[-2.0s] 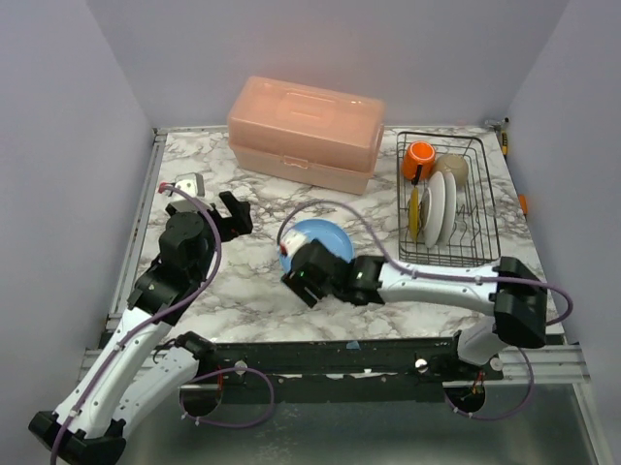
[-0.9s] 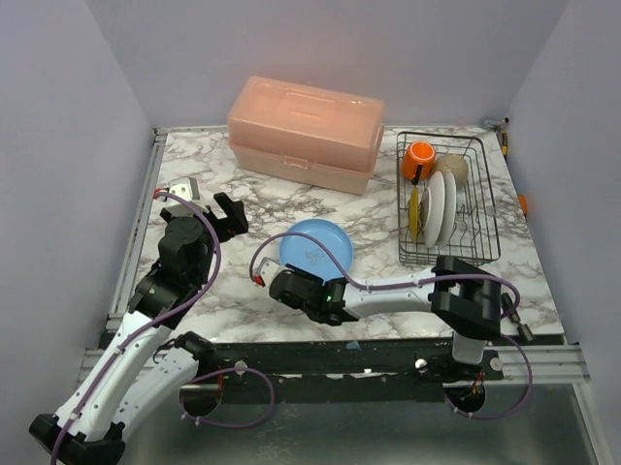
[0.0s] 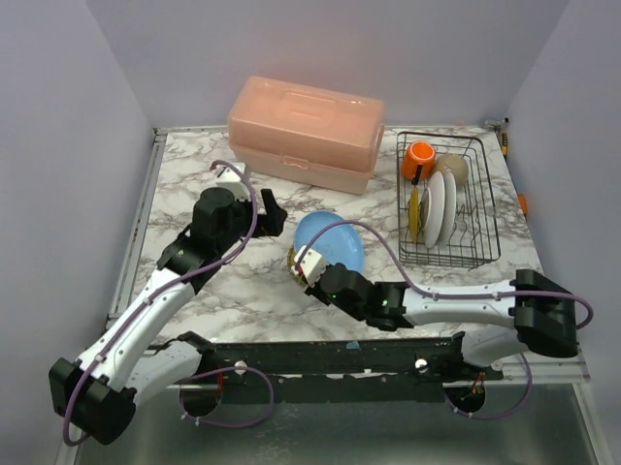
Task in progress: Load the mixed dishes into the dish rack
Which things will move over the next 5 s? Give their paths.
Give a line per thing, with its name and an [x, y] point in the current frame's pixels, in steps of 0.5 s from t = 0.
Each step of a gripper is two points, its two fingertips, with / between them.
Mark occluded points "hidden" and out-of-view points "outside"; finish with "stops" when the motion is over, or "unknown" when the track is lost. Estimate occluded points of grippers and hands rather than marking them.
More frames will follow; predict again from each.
blue plate: [329, 244] [334, 232] [333, 252] [325, 294] [319, 324] [321, 324] [321, 324] [324, 316] [326, 284] [312, 275] [311, 273]
robot's left gripper: [254, 210]/[286, 212] [297, 235]/[314, 237] [300, 236]/[300, 236] [295, 233]/[298, 233] [285, 234]/[305, 233] [279, 291]/[298, 288] [278, 316]/[291, 316] [290, 309]/[290, 309] [292, 280]/[292, 280] [271, 277]/[271, 277] [274, 279]/[274, 279]
robot's right gripper: [310, 274]/[310, 274] [312, 263]/[312, 263] [289, 272]/[308, 251] [297, 281]/[316, 259] [287, 306]/[307, 282] [309, 298]/[336, 278] [320, 294]/[348, 276] [319, 300]/[347, 281] [305, 297]/[333, 274] [296, 311]/[313, 283] [304, 297]/[312, 278]

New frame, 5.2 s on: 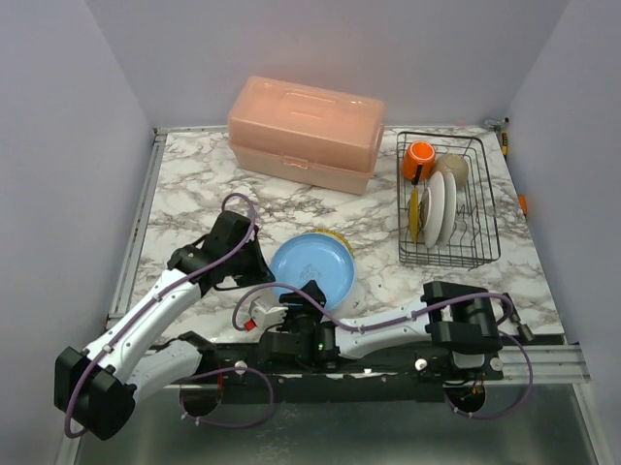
blue plate: [312, 272] [319, 262] [366, 200] [453, 153] [492, 165] [488, 191] [476, 195] [464, 209] [459, 212] stops
robot's left gripper: [275, 279]/[275, 279] [264, 271]/[281, 266] [238, 205]/[271, 207] [256, 201]/[288, 208] [260, 212]/[292, 223] [262, 211]/[294, 223] [265, 213]/[297, 226] stops
robot's right gripper: [306, 291]/[311, 280] [308, 282]/[309, 278] [341, 236]/[345, 233] [449, 146]/[454, 146] [500, 166]/[503, 168] [486, 189]/[488, 191] [467, 192]/[470, 193] [453, 203]/[458, 205] [446, 198]/[464, 205] [450, 187]/[469, 196] [457, 179]/[477, 188]

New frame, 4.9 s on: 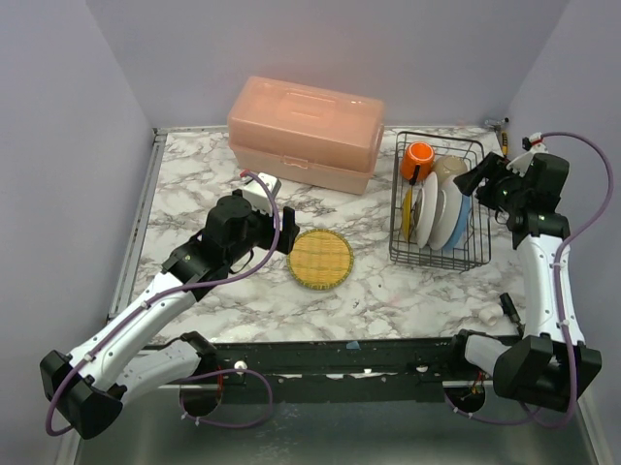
yellow woven plate: [320, 259] [320, 259] [320, 259] [320, 259] [320, 259] [320, 259] [320, 259] [320, 259] [320, 259] [319, 256] [312, 243]
robot's left gripper: [267, 215]/[298, 228] [267, 219]/[299, 231] [264, 220]/[296, 232] [265, 222]/[296, 233] [276, 229]/[306, 240] [276, 241]/[305, 248] [232, 208]/[268, 211] [209, 205]/[247, 202] stops
robot's right gripper: [457, 179]/[477, 189] [430, 172]/[454, 177] [339, 205]/[369, 200] [322, 253]/[353, 248] [344, 254]/[352, 252] [335, 266]/[358, 257] [308, 296]/[327, 268] [308, 291]/[315, 267] [309, 282]/[311, 266] [308, 272]/[308, 272] [299, 260]/[299, 260]

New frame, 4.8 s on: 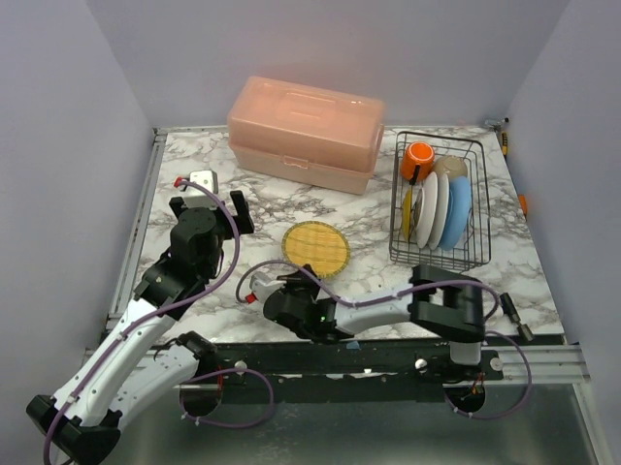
yellow woven plate: [315, 250] [306, 232] [339, 190] [422, 158] [484, 145] [491, 169] [483, 191] [476, 204] [477, 209] stops
robot's left gripper: [207, 206]/[245, 202] [205, 206]/[243, 202] [211, 206]/[248, 203] [214, 206]/[251, 204] [217, 207]/[253, 205] [219, 208]/[256, 207] [223, 209]/[260, 209] stops
robot's right gripper: [304, 266]/[304, 266] [305, 248]/[305, 248] [344, 198]/[344, 198] [428, 155]/[428, 155] [491, 142]/[491, 142] [501, 162]/[501, 162] [482, 182]/[482, 182] [476, 189]/[476, 189] [476, 195]/[477, 196] [471, 199]/[493, 206] [481, 193]/[493, 198]

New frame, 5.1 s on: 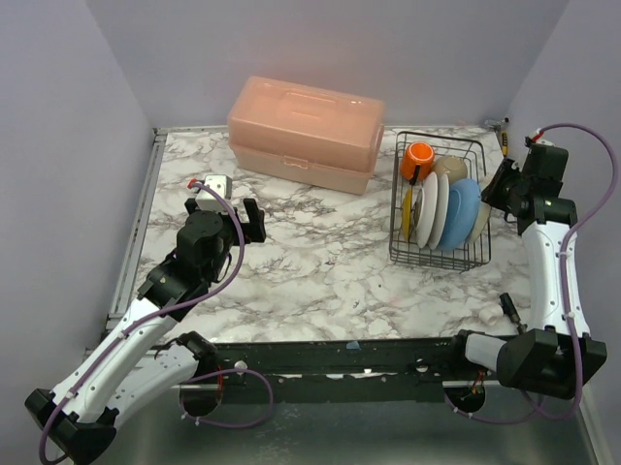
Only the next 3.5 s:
yellow woven plate: [480, 208] [478, 210] [475, 214] [477, 221] stops
robot's left gripper: [226, 210]/[262, 211] [226, 210]/[263, 211] [227, 210]/[263, 211] [227, 210]/[263, 211] [225, 210]/[261, 210] [192, 191]/[229, 192] [109, 214]/[141, 222] [101, 222]/[134, 228]
robot's right gripper: [484, 193]/[492, 196] [487, 194]/[487, 194] [485, 199]/[485, 199] [483, 201]/[501, 208] [478, 193]/[513, 207] [460, 160]/[488, 165] [478, 149]/[503, 149] [483, 146]/[508, 146]

